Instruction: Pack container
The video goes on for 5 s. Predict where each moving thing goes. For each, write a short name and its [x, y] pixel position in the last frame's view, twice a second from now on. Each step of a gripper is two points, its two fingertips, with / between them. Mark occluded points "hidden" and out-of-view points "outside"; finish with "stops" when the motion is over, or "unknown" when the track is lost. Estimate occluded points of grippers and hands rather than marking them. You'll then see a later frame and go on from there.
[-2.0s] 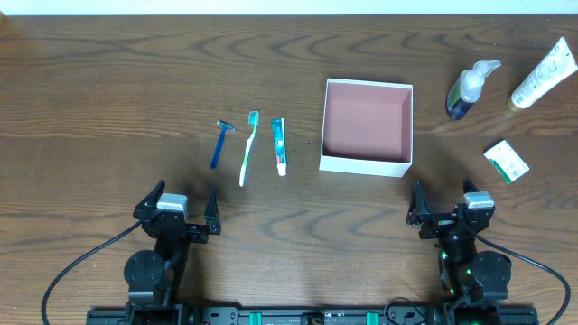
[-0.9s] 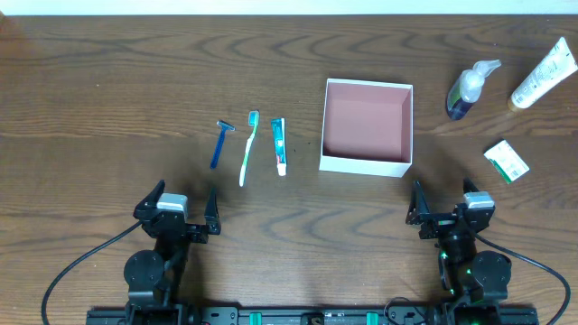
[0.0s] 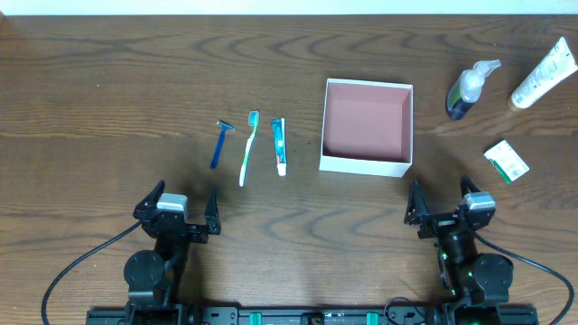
white lotion tube: [544, 76] [544, 76] [544, 76] [544, 76] [544, 76] [544, 76] [544, 76] [540, 77] [559, 51] [480, 28] [406, 41]
robot's right gripper: [415, 182]/[460, 177] [447, 156]/[514, 144] [453, 54]/[510, 48] [513, 14]/[565, 21] [561, 32]/outside [557, 46]/outside [538, 65]/[571, 64] [554, 63]/[554, 63] outside outside [404, 27]/[404, 27]

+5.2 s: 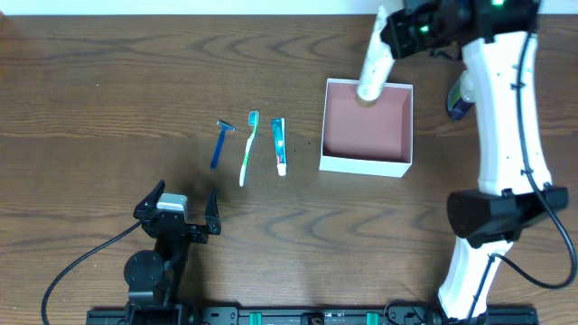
white lotion tube: [377, 56] [361, 65] [344, 74] [339, 81] stops
robot's right gripper: [382, 37]/[382, 37] [346, 57]/[346, 57] [337, 58]/[337, 58] [335, 59]/[342, 56] [336, 45]/[356, 37] outside/[511, 3] [494, 30]/[518, 74] [481, 48]/[494, 91] [476, 48]/[487, 90] [475, 60]/[486, 101] [474, 65]/[484, 98]

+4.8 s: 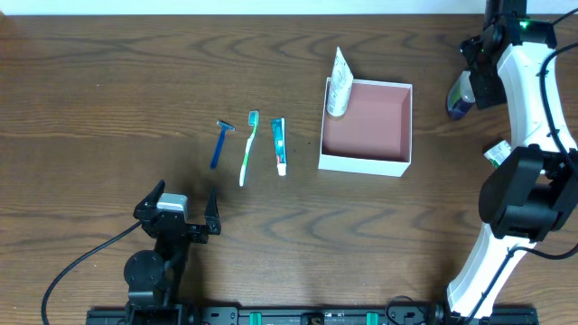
clear pump bottle with blue liquid: [468, 89] [469, 92] [471, 93] [471, 95] [464, 92] [460, 81] [430, 69] [395, 80] [388, 86] [381, 93] [376, 93]
robot's right gripper: [475, 60]/[486, 101] [475, 69]/[482, 92] [484, 70]/[491, 90] [488, 71]/[494, 85] [481, 73]/[486, 82] [485, 56]/[491, 66] [427, 41]/[439, 50] [399, 43]/[412, 52] [382, 57]/[395, 65] [378, 61]/[391, 68] [372, 62]/[386, 70]

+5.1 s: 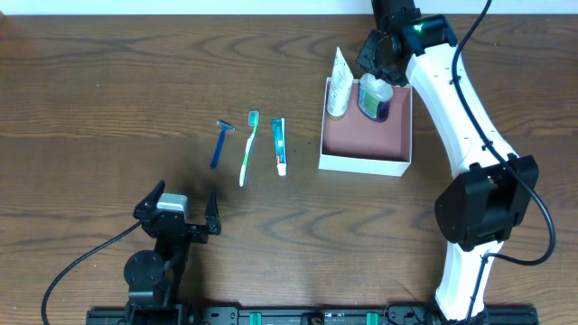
robot's right gripper: [371, 62]/[385, 70] [366, 66]/[379, 74] [364, 65]/[379, 74] [363, 49]/[388, 63] [490, 33]/[528, 72] [539, 108]/[544, 154] [528, 107]/[546, 147] [491, 130]/[535, 129] [496, 156]/[533, 141] [489, 173]/[523, 154] [488, 170]/[521, 150]

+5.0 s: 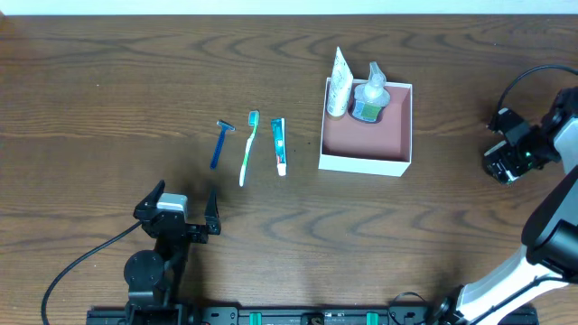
green and white soap box: [507, 162] [506, 162] [502, 165] [497, 143] [472, 125] [437, 116] [403, 107] [385, 115] [382, 125] [376, 134] [369, 141]
robot's right gripper: [487, 171]/[520, 151] [485, 174]/[515, 155] [491, 170]/[510, 159] [492, 158]/[506, 151] [460, 90]/[475, 82] [402, 101]/[416, 92] [396, 111]/[408, 101] [379, 122]/[390, 110] [375, 133]/[386, 122] [372, 137]/[386, 121] [372, 137]/[389, 119]

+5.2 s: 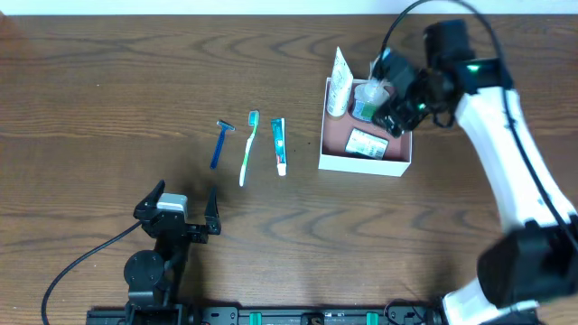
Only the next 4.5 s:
robot's left gripper: [165, 181]/[213, 187] [165, 181]/[213, 187] [165, 181]/[213, 187] [181, 175]/[227, 187] [197, 122]/[239, 130] [242, 110]/[286, 117] [256, 136]/[295, 137] [260, 144]/[298, 144] [257, 144]/[295, 144] [261, 146]/[300, 147]
robot's right gripper: [374, 120]/[401, 94] [494, 66]/[545, 74] [483, 87]/[521, 109] [481, 89]/[517, 113] stops

